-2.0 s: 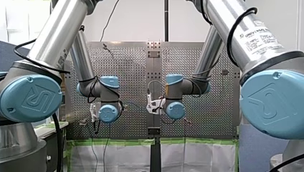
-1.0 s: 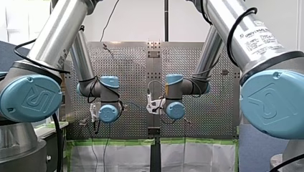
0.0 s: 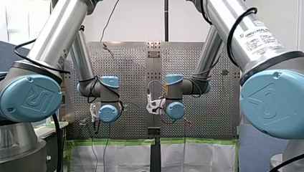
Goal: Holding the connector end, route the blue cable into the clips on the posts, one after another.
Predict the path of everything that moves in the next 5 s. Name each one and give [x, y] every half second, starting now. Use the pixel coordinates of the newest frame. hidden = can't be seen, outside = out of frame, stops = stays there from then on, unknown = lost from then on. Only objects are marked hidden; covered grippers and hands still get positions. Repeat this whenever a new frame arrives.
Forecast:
robot's left gripper: [120, 105] [120, 105] [120, 105] [120, 105] [120, 105] [120, 105] [120, 105] [120, 105] [119, 113] [119, 113] [119, 105]
robot's right gripper: [162, 102] [162, 102] [162, 102] [162, 102] [162, 102] [162, 102] [161, 105] [159, 107] [159, 107] [159, 108] [159, 94]

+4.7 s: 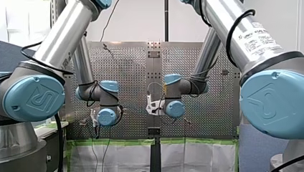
blue cable: [119, 117] [116, 111] [111, 105] [104, 100] [99, 97] [94, 93] [92, 90] [91, 89] [89, 89] stops
robot's left gripper: [120, 109] [118, 100] [112, 92] [108, 77] [97, 66] [98, 59] [98, 49] [98, 51] [96, 47] stops
robot's right gripper: [161, 105] [158, 85] [155, 80] [152, 85] [148, 77] [144, 68] [140, 62] [137, 55] [136, 52] [136, 50] [137, 52]

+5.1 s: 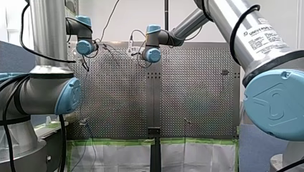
robot's left gripper: [95, 45] [94, 43] [96, 45] [96, 45] [96, 44] [96, 50] [96, 50] [96, 49] [96, 49] [98, 51] [98, 40]
robot's right gripper: [137, 53] [138, 54] [140, 54] [142, 53] [144, 51] [147, 52] [153, 53] [154, 52] [152, 53] [149, 57] [149, 58]

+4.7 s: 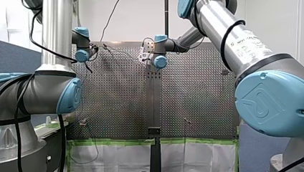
blue cable: [87, 93] [88, 93] [86, 93] [86, 94] [88, 93] [92, 94] stops
robot's left gripper: [96, 46] [100, 42] [97, 46] [96, 51] [99, 49] [102, 48] [101, 50] [104, 57] [103, 53] [105, 46] [104, 39]

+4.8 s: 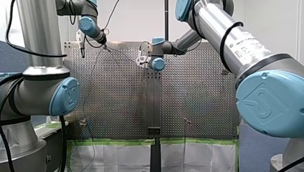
robot's left gripper: [104, 39] [105, 42] [105, 46] [104, 45] [102, 45] [102, 45] [103, 45] [103, 45] [104, 44] [106, 51] [107, 54]

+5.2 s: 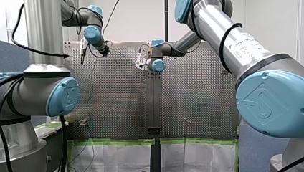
robot's left gripper: [107, 51] [111, 44] [114, 47] [113, 49] [114, 51] [114, 48] [116, 50] stops

